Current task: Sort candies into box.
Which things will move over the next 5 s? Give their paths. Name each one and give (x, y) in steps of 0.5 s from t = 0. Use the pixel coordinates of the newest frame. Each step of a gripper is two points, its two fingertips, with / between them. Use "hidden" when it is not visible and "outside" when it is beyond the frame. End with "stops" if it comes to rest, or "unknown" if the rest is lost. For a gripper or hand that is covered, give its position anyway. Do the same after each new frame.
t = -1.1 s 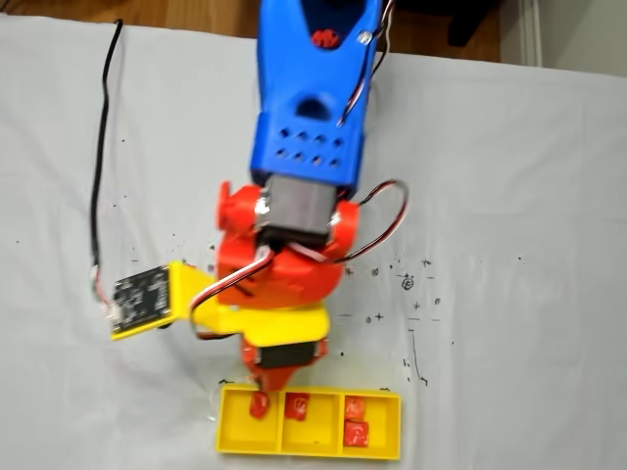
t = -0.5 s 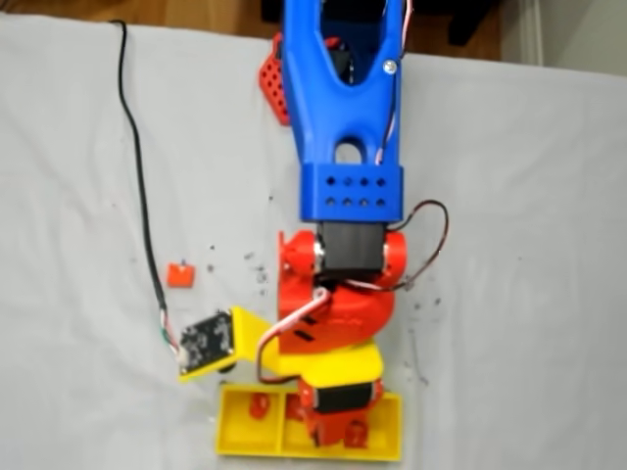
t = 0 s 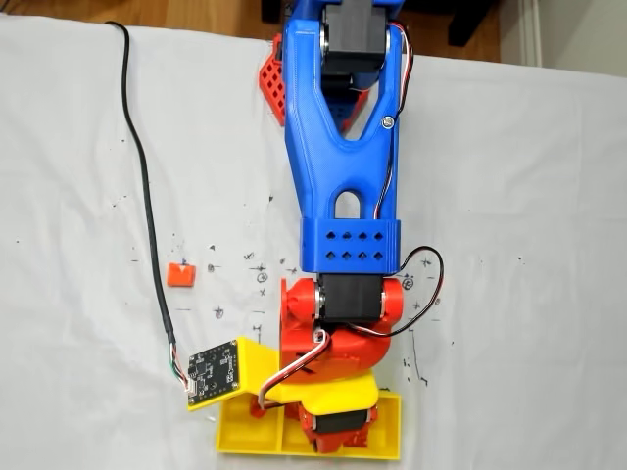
gripper: outside (357, 466)/outside (337, 451)/(322, 453) (290, 392)/(290, 392) (209, 320)/(170, 326) (170, 310)/(101, 320) (172, 300)/(106, 312) (179, 310)/(122, 320) (182, 324)/(163, 326) (194, 358)/(173, 357) (249, 410)/(227, 407)

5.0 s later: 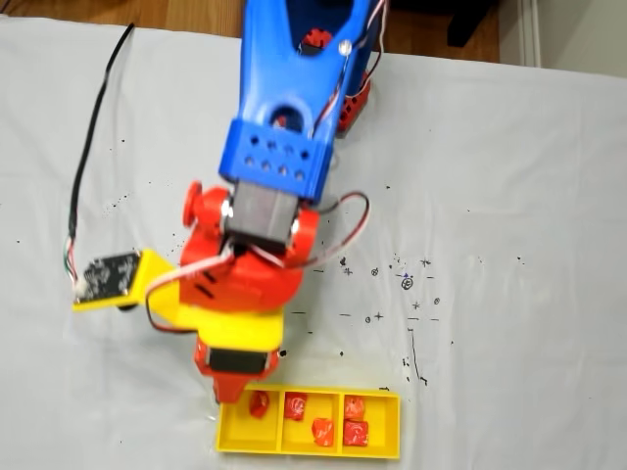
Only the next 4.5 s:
gripper: (249, 410)/(227, 407) (274, 454)/(253, 452) (278, 456)/(257, 454) (279, 451)/(210, 446) (274, 446)/(221, 443) (302, 381)/(302, 381) (321, 260)/(321, 260) (303, 236)/(302, 236) (297, 242)/(292, 241) (276, 238)/(276, 238)

